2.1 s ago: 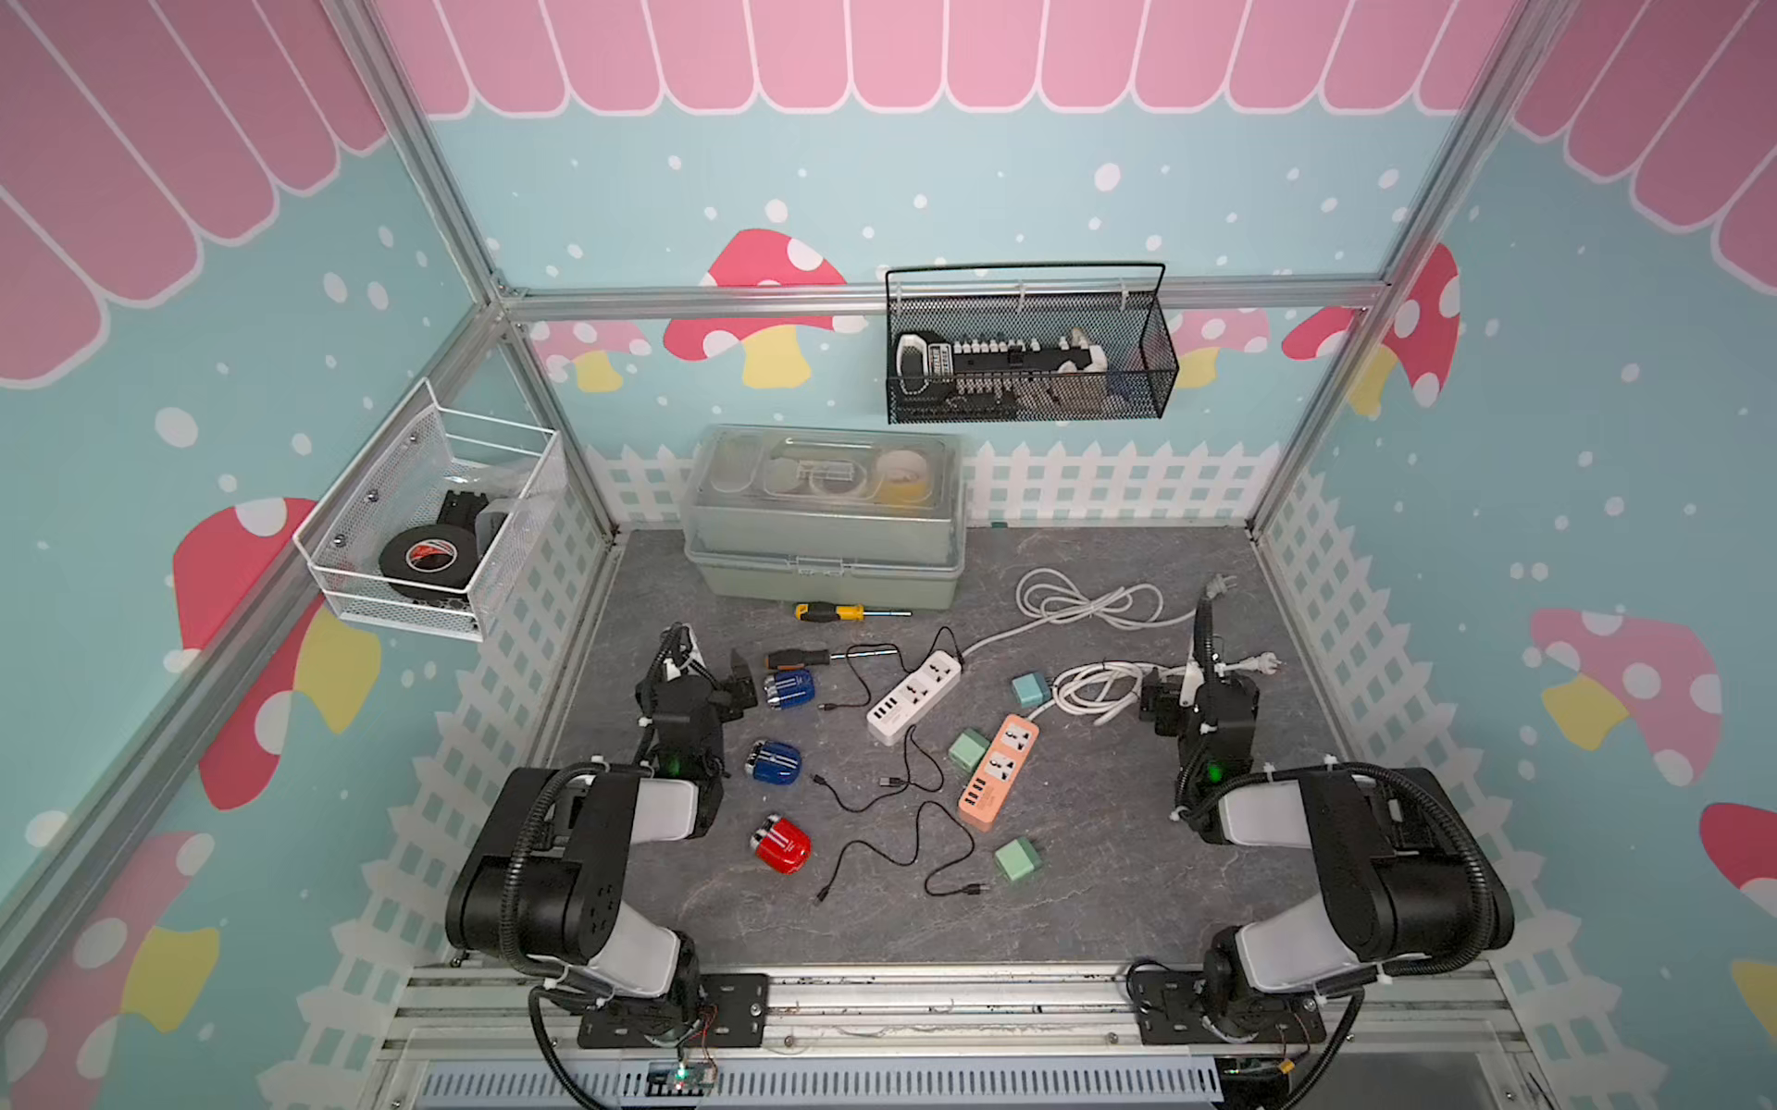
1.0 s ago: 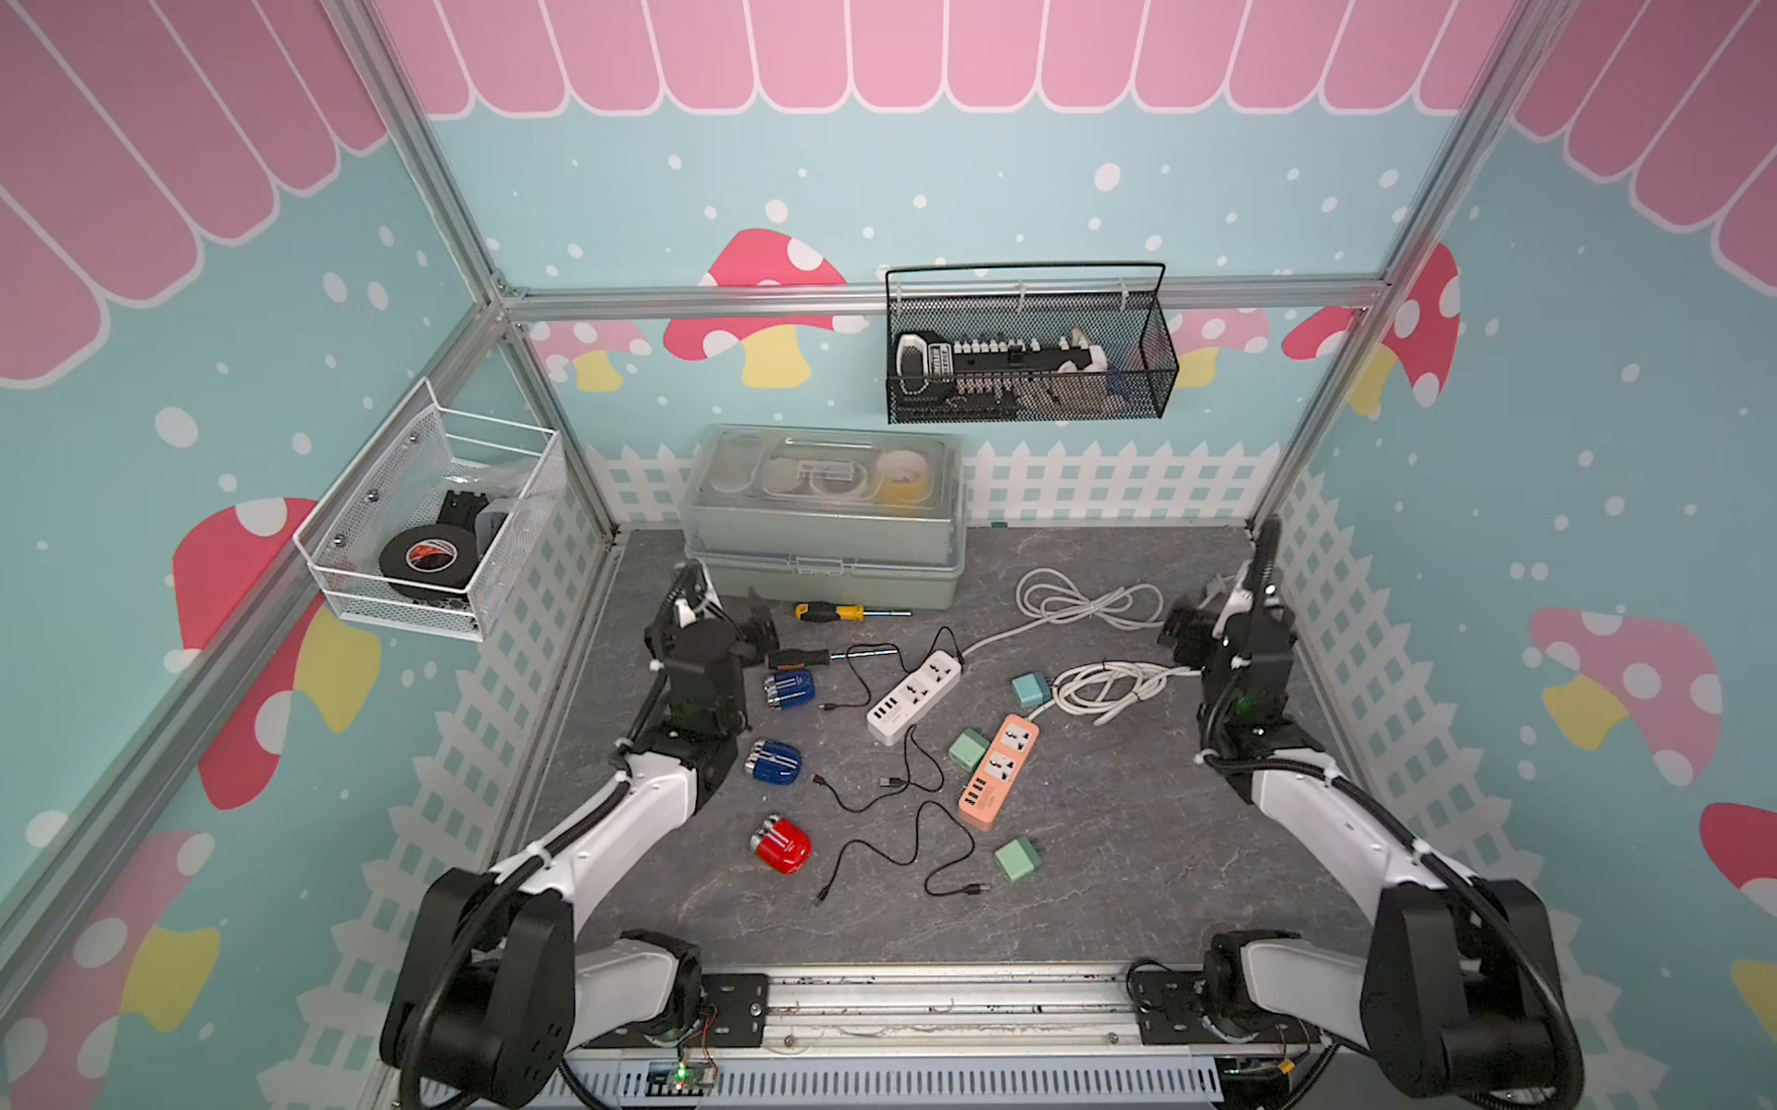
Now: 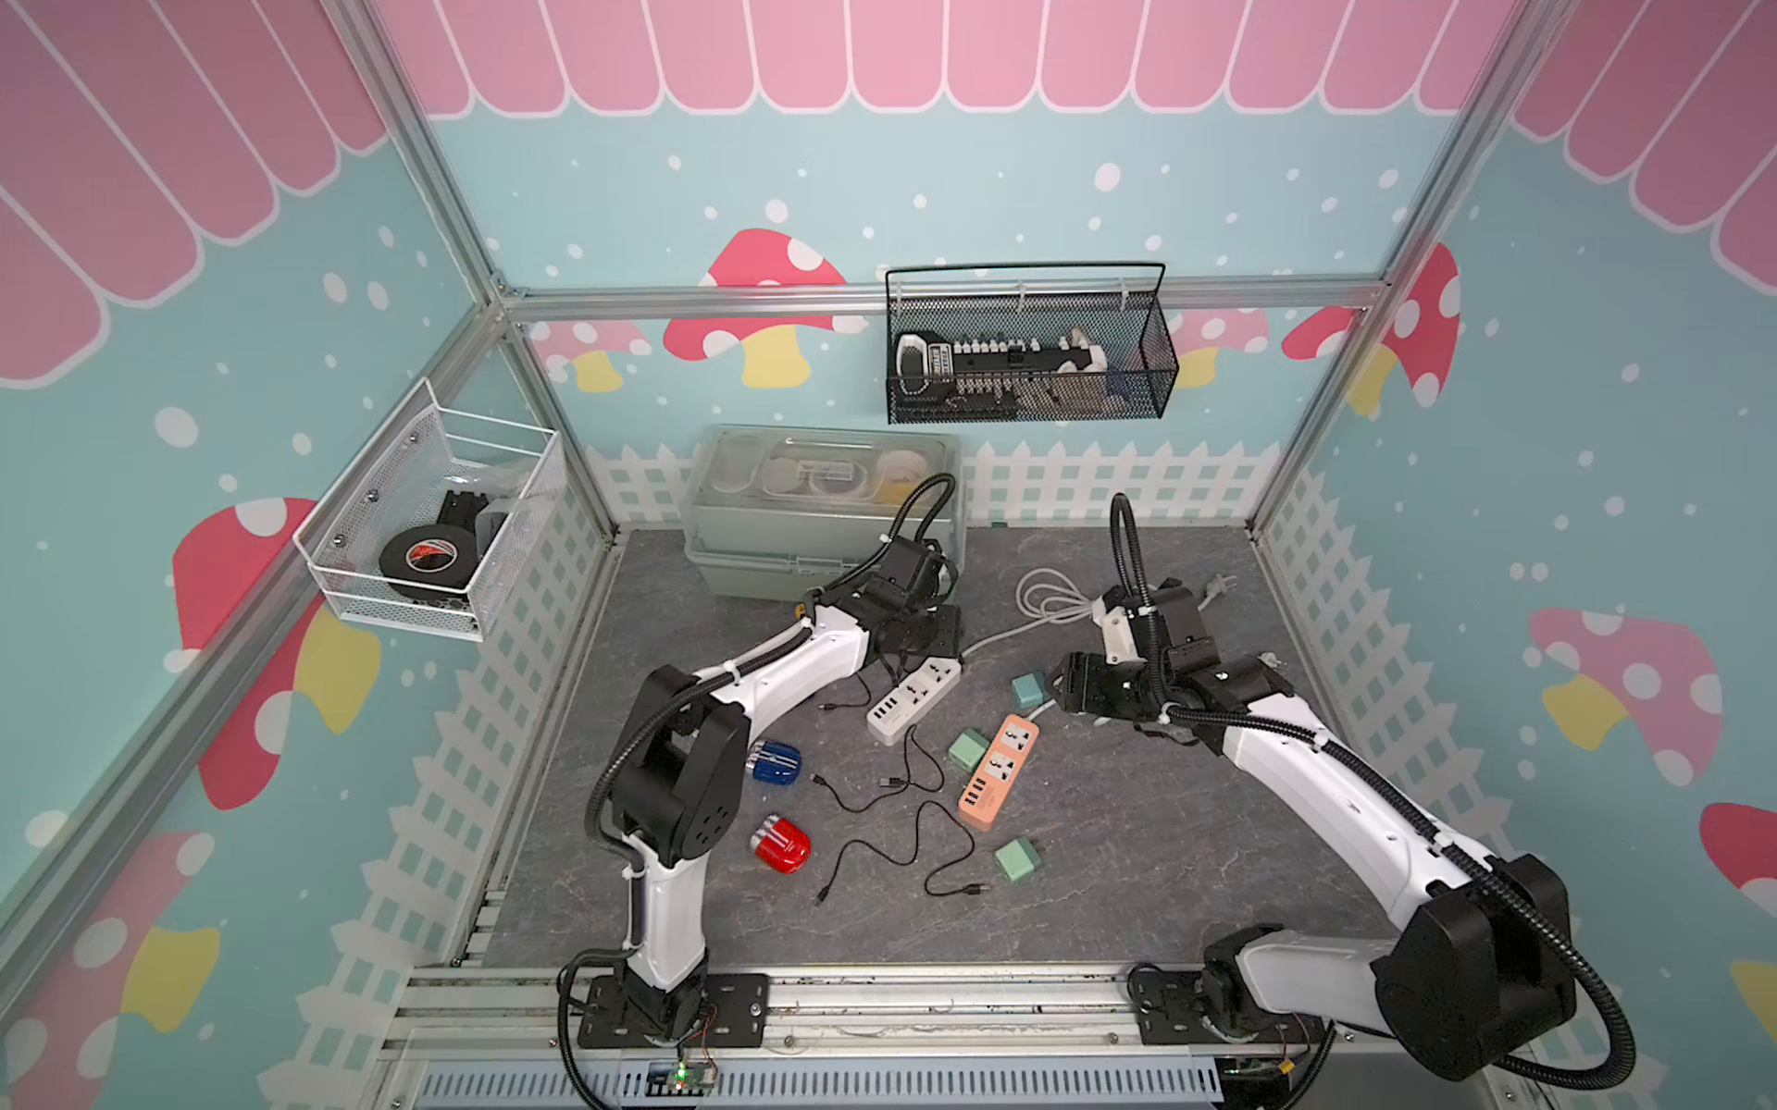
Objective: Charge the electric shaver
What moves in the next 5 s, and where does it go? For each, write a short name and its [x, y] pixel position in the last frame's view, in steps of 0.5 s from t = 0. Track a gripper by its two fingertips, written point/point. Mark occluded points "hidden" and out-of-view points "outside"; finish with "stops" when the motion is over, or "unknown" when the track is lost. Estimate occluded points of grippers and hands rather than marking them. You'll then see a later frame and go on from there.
black charging cable: [894, 663] [894, 663] [894, 663] [901, 652] [908, 641] [911, 641] [911, 641] [909, 640] [911, 635] [922, 624] [922, 622]
robot's left gripper: [930, 630]/[962, 632] [919, 639]/[952, 642] [945, 645]/[946, 645] [956, 594]/[957, 594] [962, 601]/[962, 601] [966, 599]/[967, 599] [964, 604]/[964, 604] [956, 600]/[957, 600] [933, 588]/[953, 558] [977, 570]/[984, 545] [988, 563]/[993, 548]
robot's right gripper: [1047, 683]/[1088, 690] [1044, 685]/[1081, 692] [1044, 689]/[1072, 696] [1024, 636]/[1050, 669] [1004, 582]/[997, 629] [989, 579]/[980, 613] [984, 571]/[980, 581] [990, 579]/[990, 580] [998, 553]/[997, 554] stops

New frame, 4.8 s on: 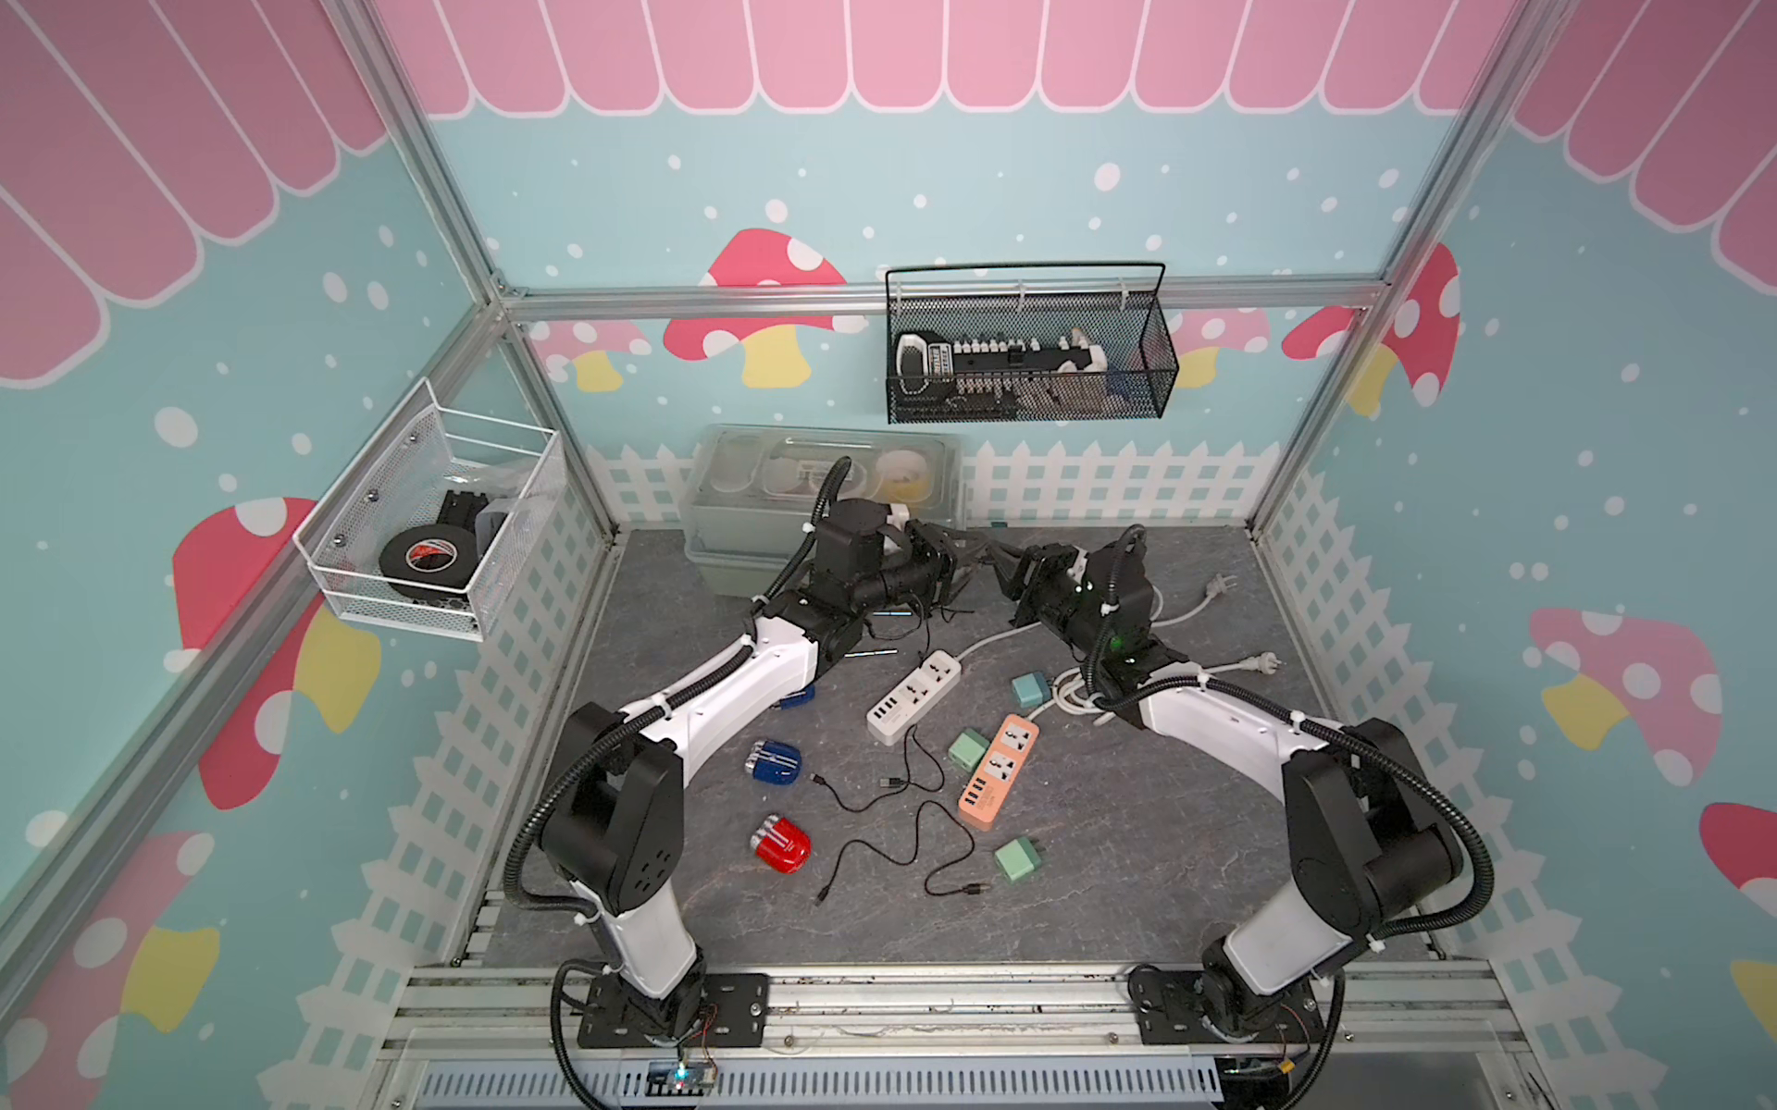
teal charger plug: [1030, 691] [1030, 691] [1030, 691] [1030, 691] [1030, 691] [1030, 691] [1030, 691] [1030, 677] [1032, 608] [1035, 534] [1036, 490]
black charging cable: [922, 622] [922, 624] [922, 624] [914, 635] [894, 660] [893, 661] [892, 662] [892, 662] [893, 654] [905, 640] [922, 627]
robot's left gripper: [983, 560]/[988, 540] [984, 561]/[987, 552] [987, 564]/[988, 562] [971, 576]/[971, 575] [943, 599]/[943, 598] [936, 606]/[937, 605] [936, 607]/[937, 606] [936, 607]/[936, 606] [940, 590]/[941, 589] [955, 541]/[955, 540] [966, 536]/[966, 534]
robot's right gripper: [990, 544]/[990, 545] [987, 545]/[987, 546] [984, 550]/[984, 551] [1018, 548]/[1010, 582] [1050, 633]/[1062, 670] [1029, 653]/[1044, 692] [1026, 669]/[1037, 704] [1028, 676]/[1036, 700] [1023, 622]/[1033, 645] [1036, 528]/[1028, 547] [1055, 471]/[1041, 487]

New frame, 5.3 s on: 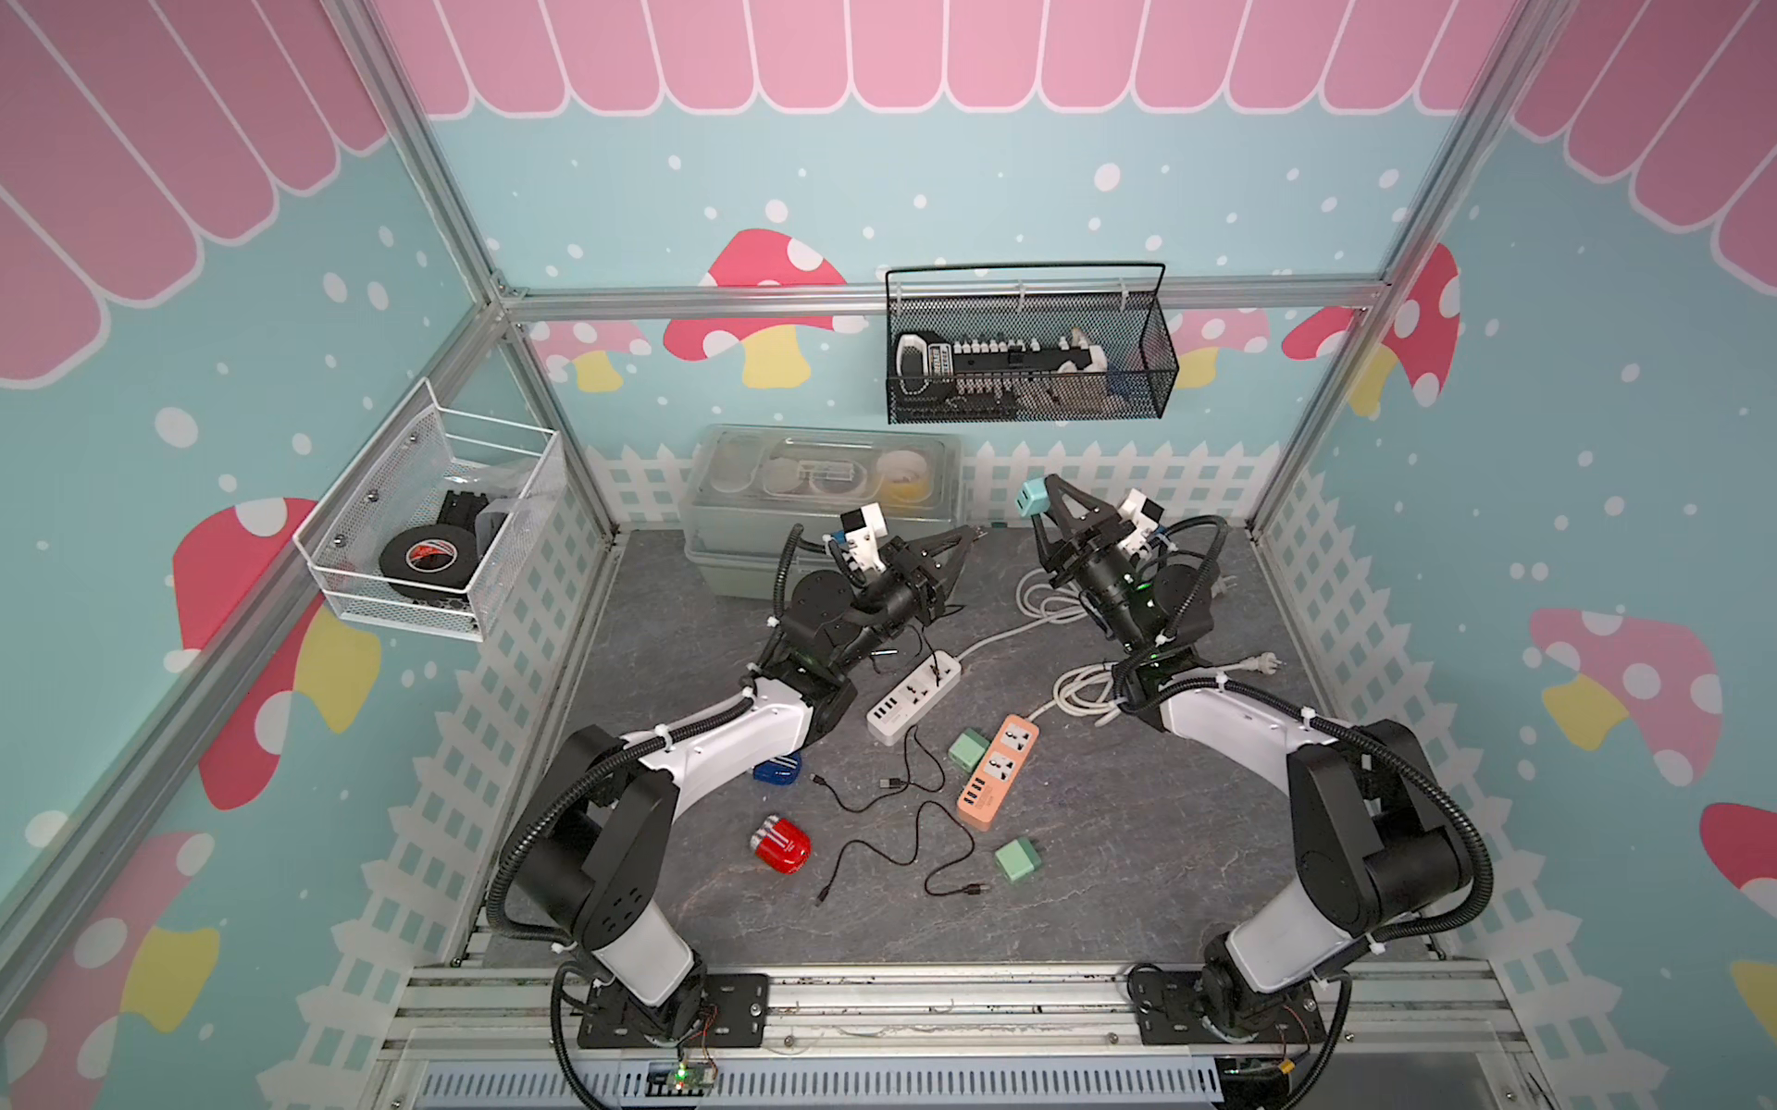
teal charger plug: [1033, 497] [1030, 516] [1027, 519] [1022, 519] [1022, 527] [1020, 529] [1016, 536] stops
robot's right gripper: [1050, 480]/[1036, 496] [1046, 497]/[1031, 517] [1042, 501]/[1027, 521] [1038, 500]/[1023, 520] [1035, 510]/[1021, 531] [1032, 511]/[1019, 532] [1030, 519]/[1019, 539] [1024, 526]/[1014, 547] stops

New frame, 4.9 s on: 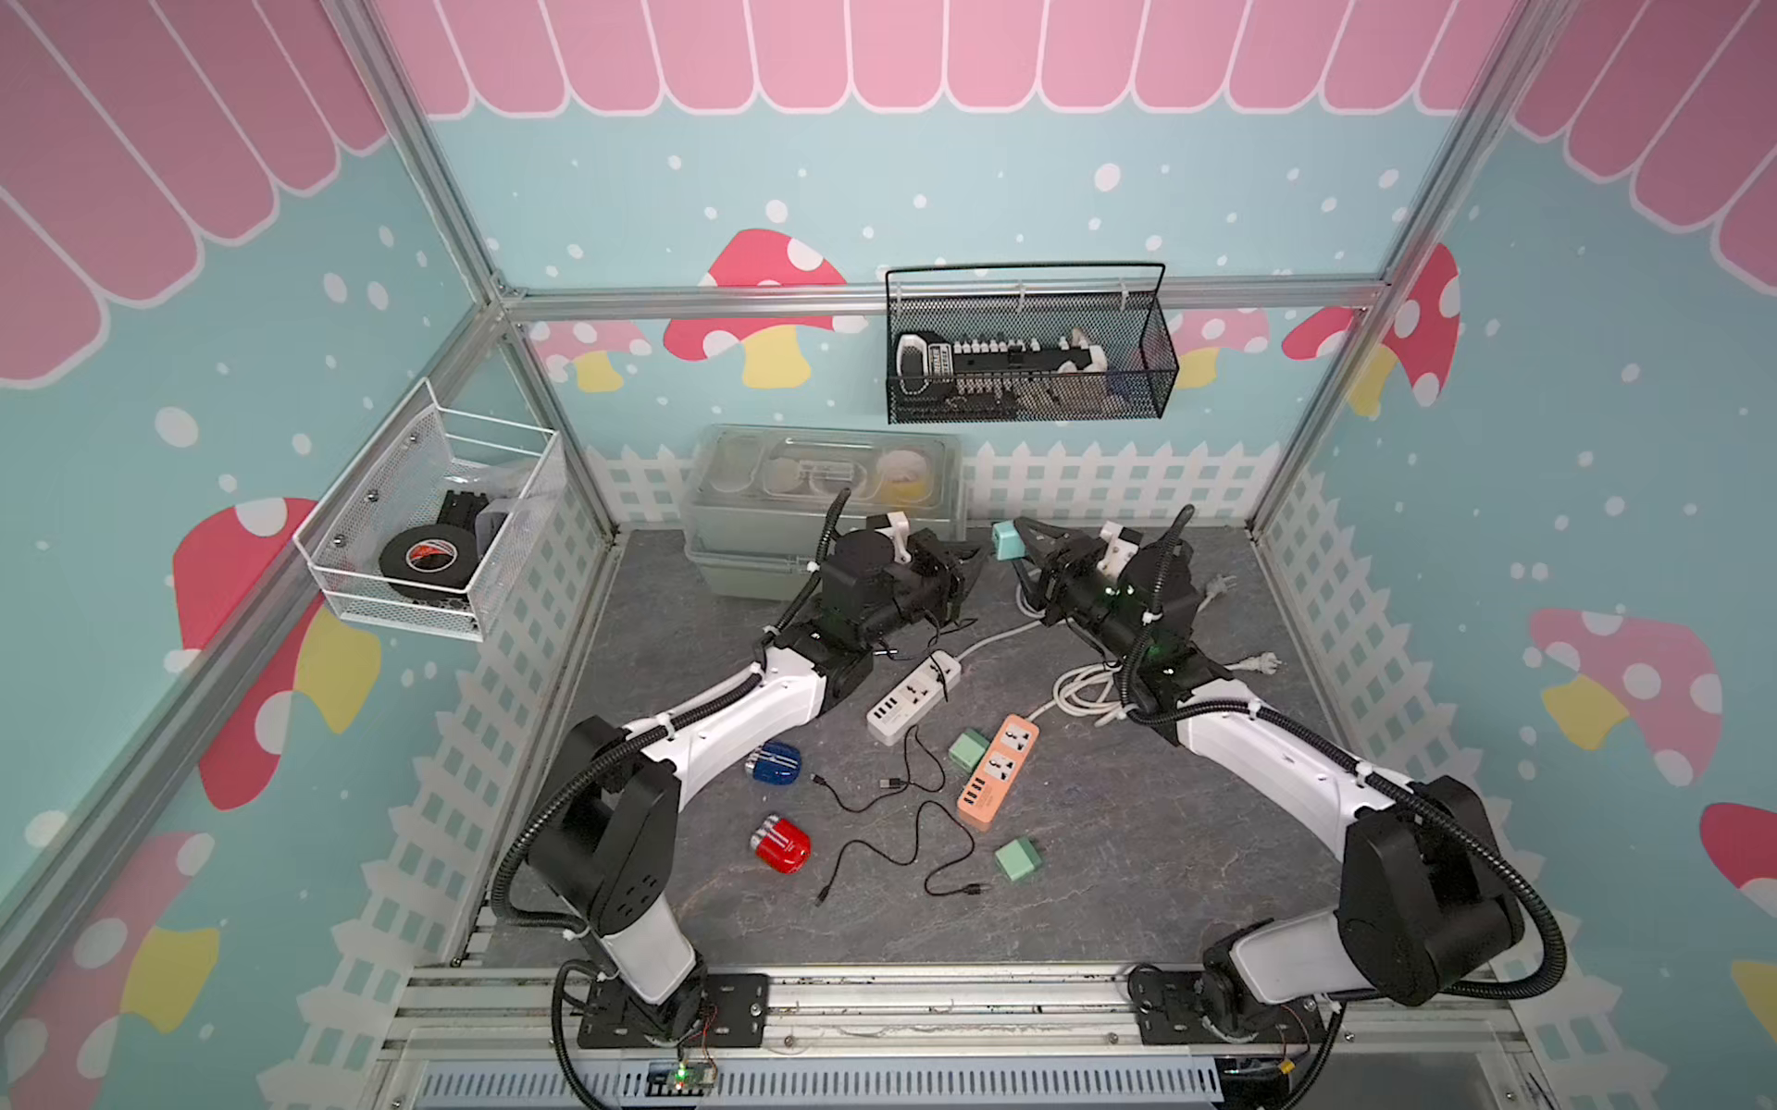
teal charger plug: [1008, 541] [992, 549] [981, 551] [967, 563] [963, 568] [961, 572] [953, 571] [938, 569] hidden hidden hidden
black charging cable: [925, 644] [909, 652] [909, 647] [918, 649] [916, 651] [915, 653] [916, 654] [875, 651] [827, 655] [884, 669] [889, 674]
robot's left gripper: [992, 549]/[992, 548] [944, 600]/[954, 556] [942, 573]/[959, 543] [928, 569]/[966, 569] [933, 576]/[963, 579] [944, 577]/[964, 579] [958, 579]/[968, 581] [889, 564]/[903, 565] [865, 591]/[878, 596] [950, 629]/[960, 636] [937, 655]/[947, 664]
robot's right gripper: [1015, 523]/[1009, 545] [1001, 532]/[996, 555] [988, 537]/[982, 562] [972, 546]/[968, 573] [964, 556]/[960, 584] [964, 555]/[960, 582] [968, 557]/[964, 584] [1055, 551]/[1064, 592] [1062, 572]/[1088, 595] [1056, 634]/[1082, 649] [1057, 637]/[1082, 651]

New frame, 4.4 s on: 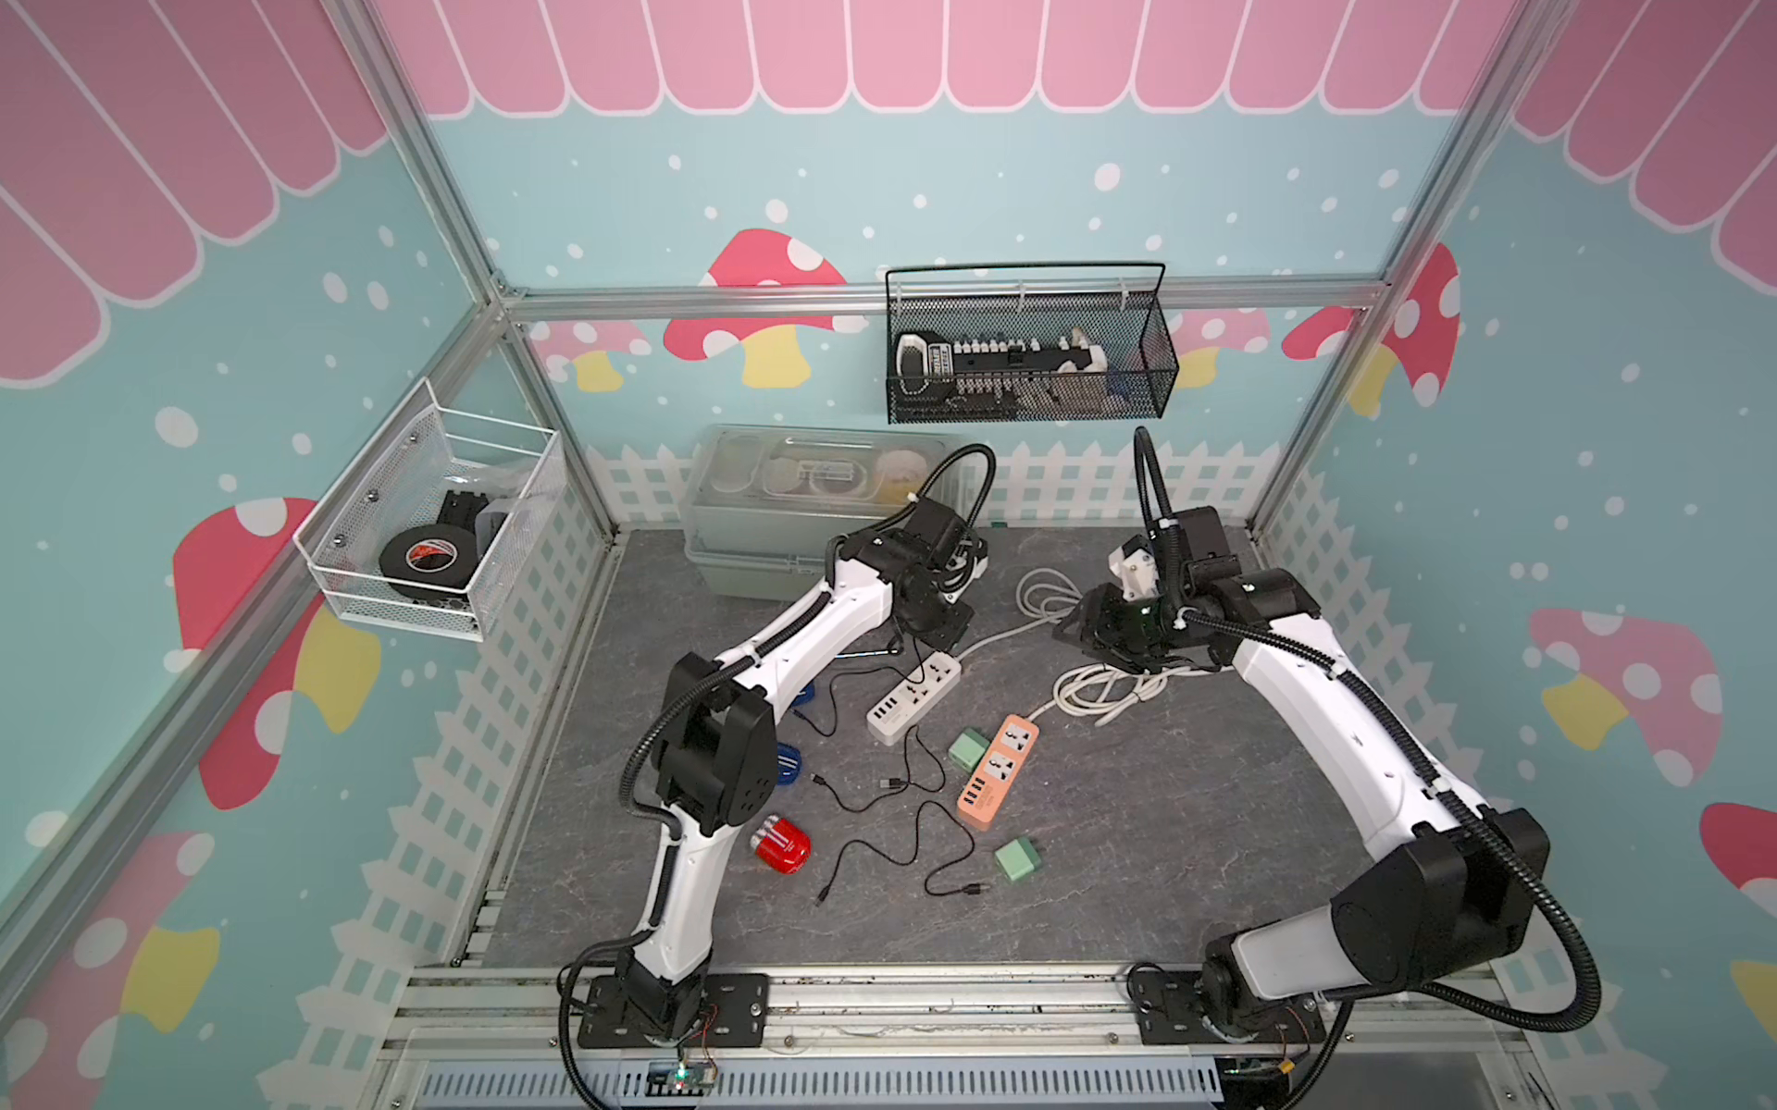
robot's left gripper: [943, 628]/[954, 635] [938, 654]/[948, 662] [933, 658]/[943, 666] [935, 658]/[945, 667] [933, 662]/[943, 671] [930, 669]/[940, 677] [932, 662]/[941, 670] [934, 658]/[944, 666] [935, 652]/[958, 668] [928, 616]/[961, 631] [746, 677]/[762, 659]
robot's right gripper: [1056, 633]/[1081, 648] [1057, 637]/[1082, 651] [1056, 640]/[1080, 653] [1059, 658]/[1086, 673] [1079, 674]/[1104, 693] [1080, 677]/[1105, 697] [1081, 689]/[1106, 708] [1084, 698]/[1108, 718] [1083, 696]/[1109, 718] [1080, 685]/[1106, 702] [887, 694]/[908, 680]

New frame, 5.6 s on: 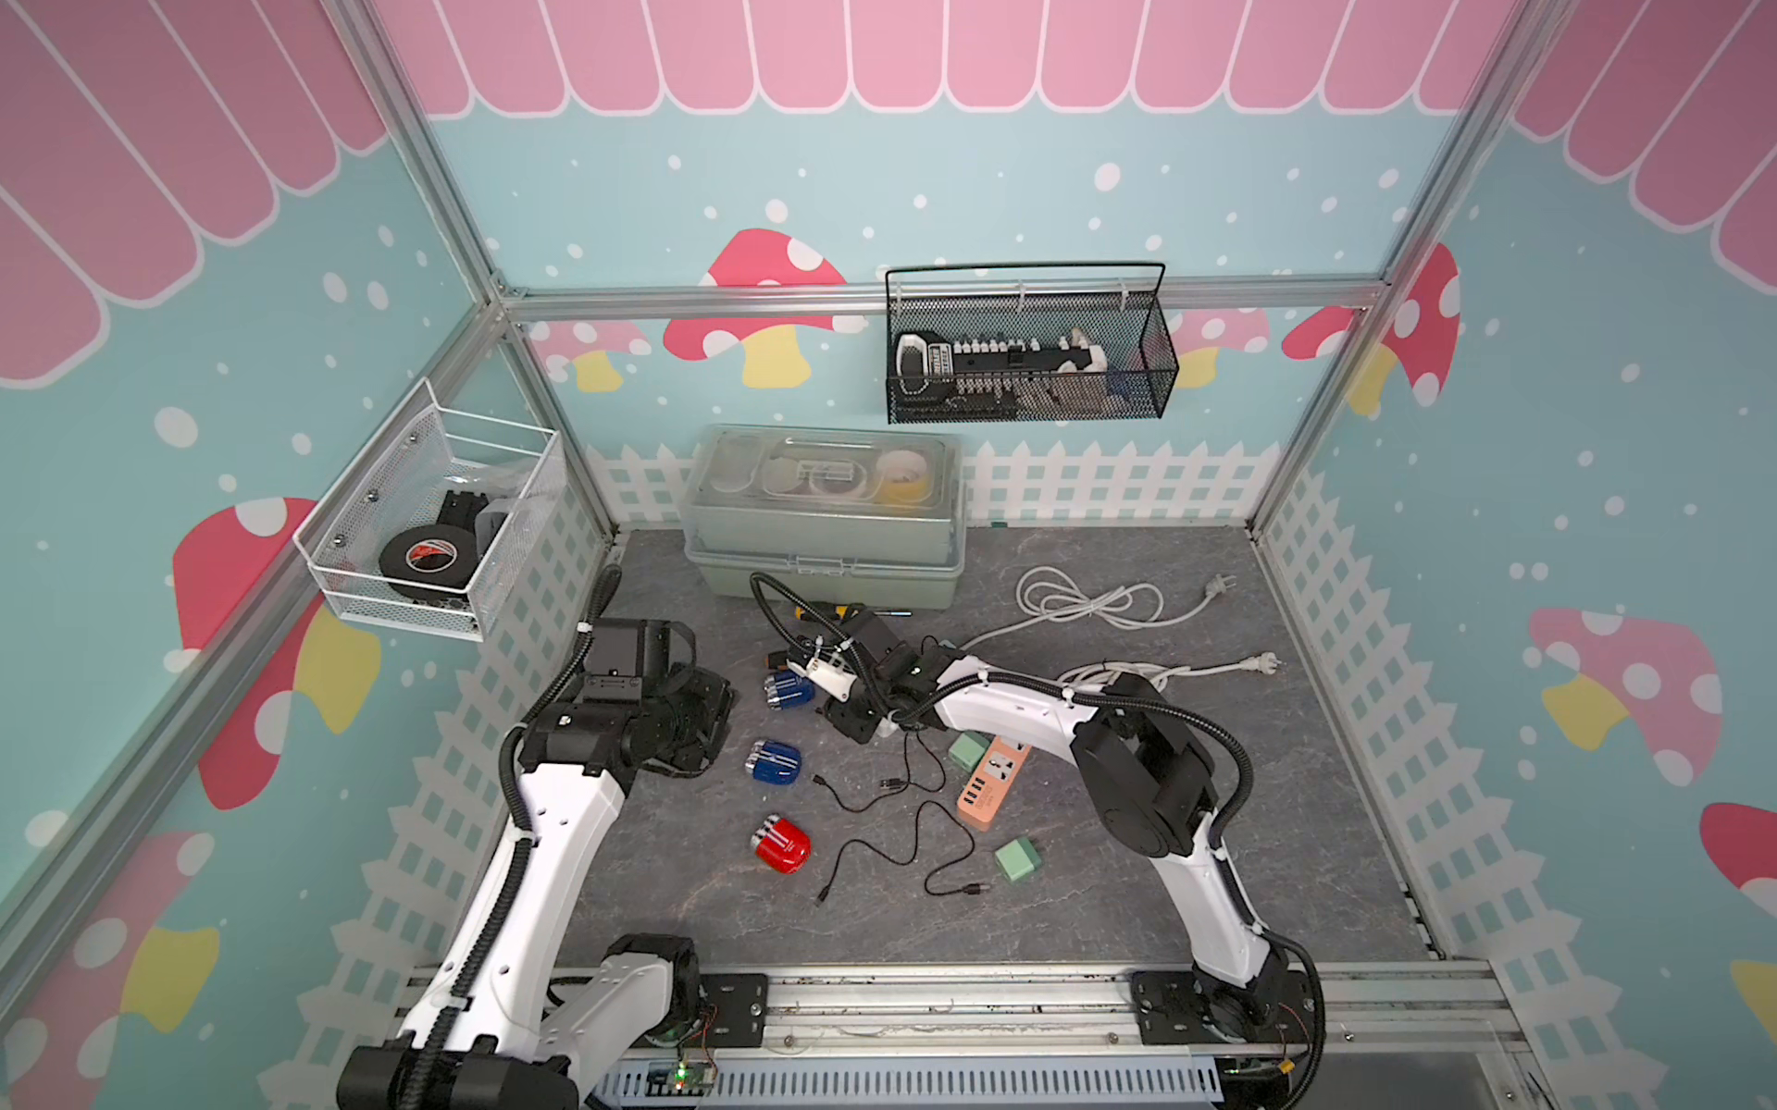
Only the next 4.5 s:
black charging cable: [886, 685] [886, 685] [886, 685] [886, 685] [900, 679] [922, 670] stops
robot's left gripper: [729, 722]/[737, 696] [729, 734]/[737, 708] [729, 730]/[737, 705] [727, 730]/[734, 706] [754, 726]/[762, 701] [849, 630]/[856, 619] [870, 640]/[876, 630] stops
robot's right gripper: [827, 713]/[838, 695] [821, 719]/[831, 702] [817, 714]/[821, 708] [816, 714]/[816, 713] [828, 692]/[828, 691] [904, 629]/[905, 629] [899, 647]/[899, 647] stops

